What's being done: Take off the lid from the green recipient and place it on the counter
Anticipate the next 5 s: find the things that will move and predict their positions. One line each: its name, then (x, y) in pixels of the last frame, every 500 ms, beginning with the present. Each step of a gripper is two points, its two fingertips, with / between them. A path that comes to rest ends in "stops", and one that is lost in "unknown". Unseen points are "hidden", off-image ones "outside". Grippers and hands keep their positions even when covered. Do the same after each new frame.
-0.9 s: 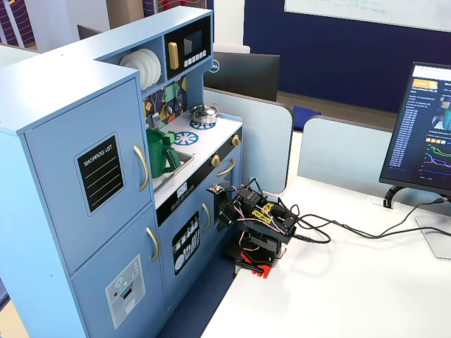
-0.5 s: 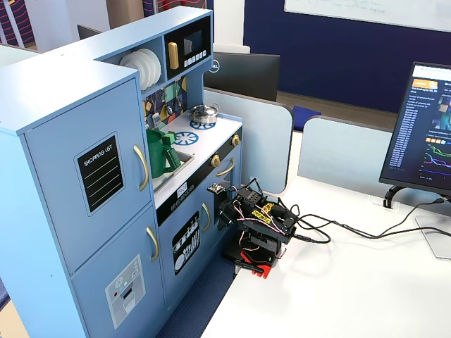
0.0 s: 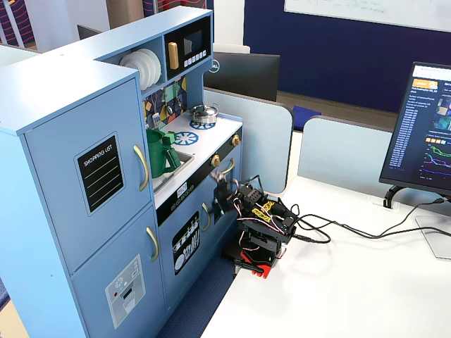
green lid with block handle: (157, 137) (157, 137) (157, 137) (157, 137) (157, 137) (157, 136) (159, 129) (180, 118) (187, 124) (191, 136) (193, 140)
black robot gripper: (214, 223)/(210, 213) (179, 161)/(193, 151) (170, 152)/(184, 139) (163, 148)/(176, 135) (158, 143)/(171, 132) (159, 139)/(169, 132) (164, 131)/(172, 126) (186, 121)/(194, 117) (192, 127)/(201, 123) (194, 138)/(204, 134) (193, 144)/(208, 138)

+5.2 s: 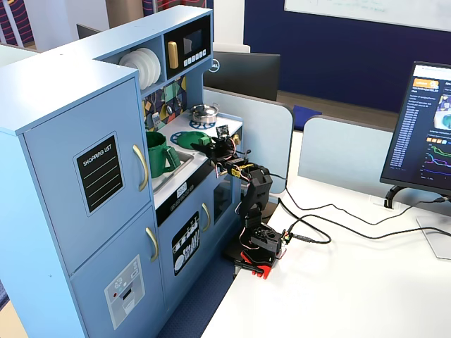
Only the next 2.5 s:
black robot gripper: (191, 145)/(211, 137) (201, 147)/(220, 142) (200, 194)/(209, 188) (204, 212)/(208, 207) (208, 223)/(209, 218) (212, 234)/(211, 229)

